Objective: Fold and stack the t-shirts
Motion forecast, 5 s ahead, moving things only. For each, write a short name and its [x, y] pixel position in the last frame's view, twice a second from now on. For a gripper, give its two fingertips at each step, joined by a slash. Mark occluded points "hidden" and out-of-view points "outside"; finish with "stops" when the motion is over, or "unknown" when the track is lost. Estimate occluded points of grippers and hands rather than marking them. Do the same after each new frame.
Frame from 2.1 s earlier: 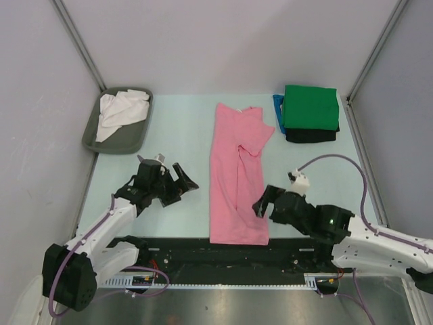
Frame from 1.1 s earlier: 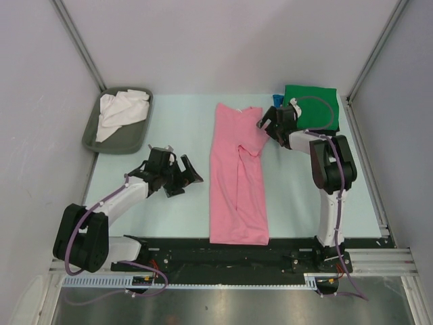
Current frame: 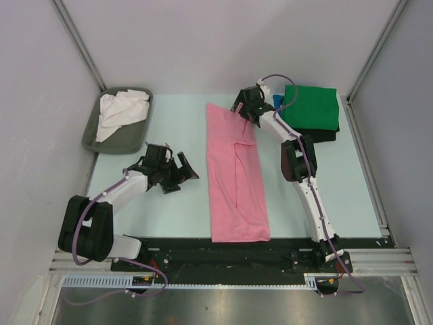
robot's left gripper: [181, 187]/[197, 177] [192, 206]/[207, 199] [202, 225]/[211, 222] [210, 228]/[218, 228] [215, 229]/[215, 229] [212, 231]/[212, 231] [206, 232]/[221, 229] [202, 231]/[218, 228] stops
robot's right gripper: [236, 109]/[252, 118] [279, 118]/[300, 127] [265, 157]/[288, 163] [267, 171]/[290, 177] [259, 184]/[282, 188] [240, 219]/[260, 219] [231, 234]/[248, 234] [234, 234]/[247, 234] [238, 234]/[251, 233] [243, 235]/[243, 235] [229, 235]/[229, 235]

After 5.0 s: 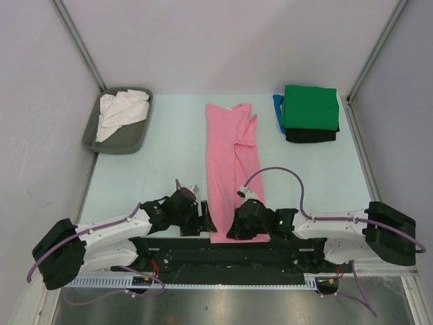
robot's left gripper: [200, 233]/[216, 230] [199, 234]/[215, 231] [200, 233]/[215, 230] [197, 231]/[210, 227] [196, 232]/[209, 228] [179, 224]/[190, 217] [178, 226]/[191, 219] [181, 225]/[194, 218] [184, 225]/[199, 219] [194, 230]/[210, 224] [201, 234]/[213, 229]
robot's right gripper: [228, 236]/[228, 236] [220, 235]/[220, 235] [216, 230]/[216, 230] [209, 229]/[209, 229] [202, 228]/[202, 228] [203, 229]/[203, 229] [215, 234]/[215, 234] [226, 241]/[226, 241] [216, 230]/[237, 222] [265, 218]/[287, 219] [258, 230]/[278, 233]

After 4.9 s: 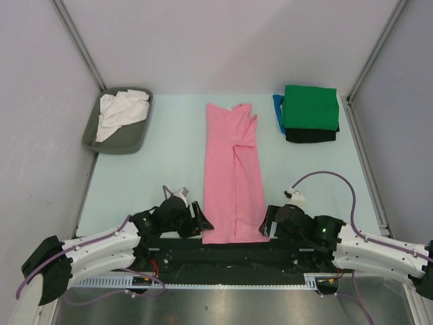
pink t-shirt: [233, 175] [233, 175] [233, 175] [233, 175] [233, 175] [233, 175] [233, 175] [233, 170] [233, 159] [233, 153] [232, 151]
robot's left gripper: [200, 233]/[213, 227] [196, 243]/[208, 238] [199, 243]/[206, 240] [200, 243]/[207, 239] [201, 241]/[204, 239] [202, 238]/[206, 235] [204, 237]/[207, 236] [209, 223]/[209, 223] [207, 196]/[207, 196] [211, 165]/[211, 165] [209, 157]/[209, 157]
robot's right gripper: [260, 229]/[281, 232] [255, 229]/[275, 232] [256, 232]/[275, 235] [255, 233]/[273, 238] [257, 235]/[274, 241] [261, 236]/[269, 239] [264, 237]/[266, 238] [263, 230]/[263, 230] [260, 197]/[260, 197] [250, 166]/[250, 166] [253, 156]/[253, 156]

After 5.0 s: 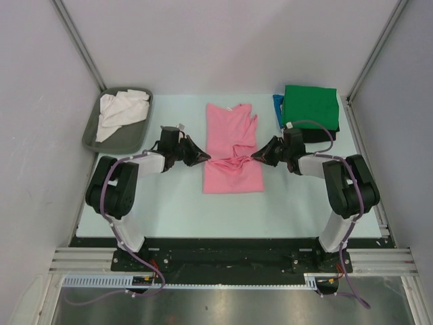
pink t-shirt: [232, 151] [232, 148] [232, 148] [232, 148] [232, 148] [232, 148] [229, 151] [228, 169] [228, 162] [229, 158] [229, 154]
robot's left gripper: [209, 157]/[209, 157] [196, 144]/[207, 131] [196, 180]/[209, 169] [199, 189]/[213, 178] [210, 184]/[212, 182] [211, 184]/[211, 184] [210, 188]/[210, 188] [207, 208]/[207, 208] [207, 192]/[207, 192] [208, 163]/[208, 163] [205, 142]/[205, 142]
robot's right gripper: [253, 156]/[253, 156] [255, 130]/[266, 142] [250, 150]/[266, 158] [259, 179]/[276, 187] [260, 179]/[277, 187] [253, 180]/[265, 188] [255, 187]/[255, 187] [256, 204]/[256, 204] [255, 190]/[255, 190] [250, 151]/[250, 151] [245, 133]/[245, 133]

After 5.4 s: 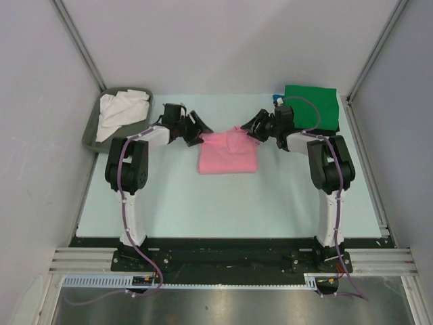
pink t-shirt: [229, 151] [229, 151] [229, 151] [229, 151] [229, 151] [229, 151] [231, 152] [233, 160] [235, 169] [236, 179] [239, 184]
robot's left gripper: [203, 140]/[212, 132] [192, 144]/[205, 131] [175, 169]/[191, 159] [154, 177]/[170, 165] [155, 178]/[170, 165] [157, 182]/[172, 169] [166, 187]/[180, 174] [194, 196]/[201, 180] [210, 194]/[217, 177] [221, 184]/[227, 168] [223, 183]/[228, 172]
robot's right gripper: [242, 127]/[249, 133] [247, 104]/[264, 109] [213, 153]/[232, 135] [239, 192]/[242, 173] [233, 178]/[237, 161] [224, 169]/[226, 162] [230, 169]/[230, 169] [232, 176]/[232, 175] [234, 178]/[234, 178] [233, 183]/[233, 183] [239, 193]/[239, 193]

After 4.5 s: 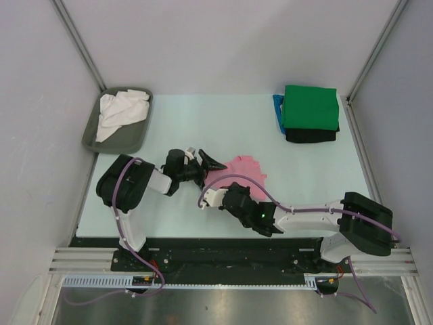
pink t-shirt: [236, 180] [239, 185] [239, 174] [256, 142] [288, 142] [305, 137] [285, 117] [271, 138] [245, 165] [237, 173] [231, 181]
robot's left gripper: [221, 184]/[227, 168] [224, 183]/[228, 172] [234, 167]/[234, 166] [255, 129]/[256, 129] [304, 123]/[304, 122] [306, 128]/[306, 127] [284, 105]/[284, 105] [274, 127]/[274, 126] [246, 153]/[246, 153] [234, 153]/[234, 152] [217, 170]/[217, 169]
robot's right gripper: [234, 184]/[234, 183] [239, 193]/[239, 193] [235, 206]/[246, 187] [269, 180]/[297, 179] [288, 173]/[317, 178] [279, 177]/[307, 181] [261, 181]/[288, 181] [263, 175]/[289, 176] [271, 169]/[297, 172] [268, 173]/[294, 175] [265, 177]/[290, 177]

